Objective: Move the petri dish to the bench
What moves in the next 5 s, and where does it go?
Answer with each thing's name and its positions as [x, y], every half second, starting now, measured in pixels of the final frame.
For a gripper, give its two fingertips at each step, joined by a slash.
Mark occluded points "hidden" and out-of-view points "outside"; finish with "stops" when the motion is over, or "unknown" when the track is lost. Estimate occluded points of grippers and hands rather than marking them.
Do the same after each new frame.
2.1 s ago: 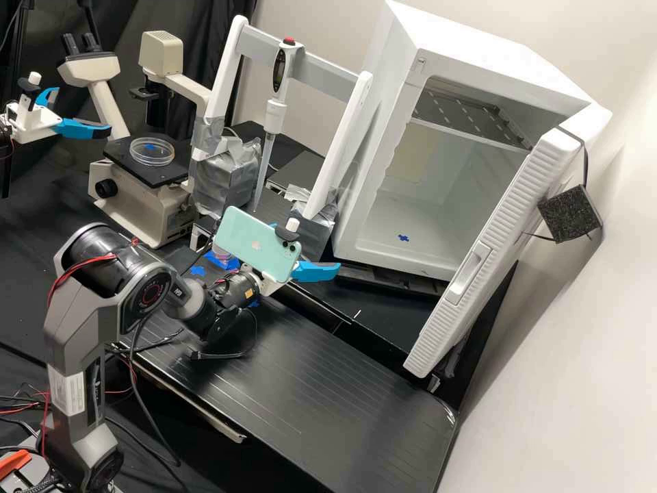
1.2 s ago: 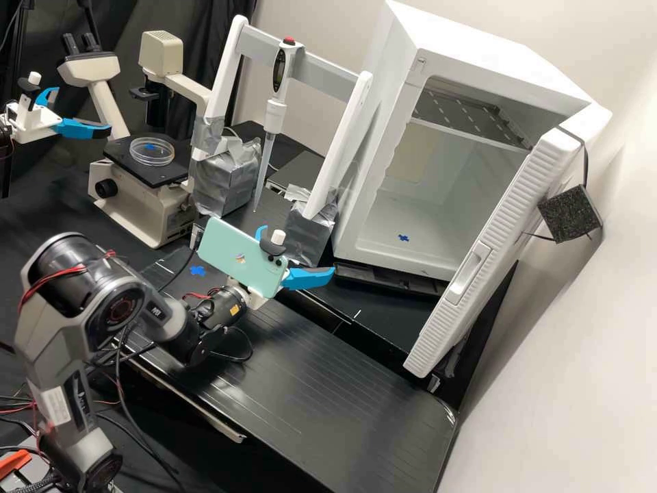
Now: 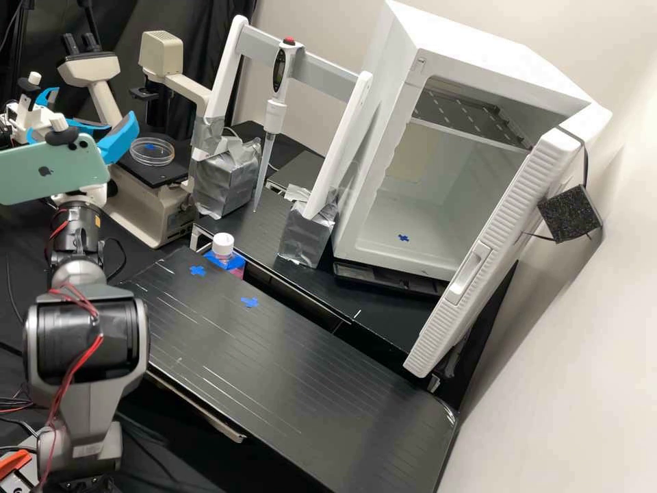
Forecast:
robot's right gripper: [135, 120]/[38, 133] [141, 115]/[51, 121] [165, 130]/[82, 128] [180, 149]/[103, 136] [188, 154]/[113, 139] [197, 158]/[124, 142] [183, 154]/[141, 145] [179, 155]/[137, 146] [177, 157]/[135, 147] [168, 154]/[125, 145] [164, 148]/[119, 137]

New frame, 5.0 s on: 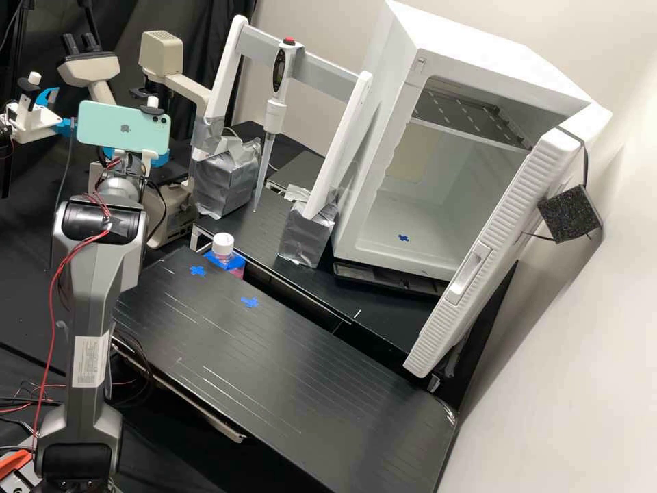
clear petri dish: [142, 148] [132, 153] [128, 163] [150, 198] [198, 230] [222, 251] [232, 270] [241, 288] [248, 298] [252, 301] [256, 304]
robot's right gripper: [164, 148]/[119, 137] [158, 145]/[108, 140] [149, 151]/[96, 148] [180, 199]/[125, 191] [238, 241]/[188, 223] [267, 275]/[219, 256] [269, 302]/[223, 281] [271, 304]/[226, 283] [294, 323]/[218, 284] [298, 324]/[222, 285] [292, 287]/[210, 252]

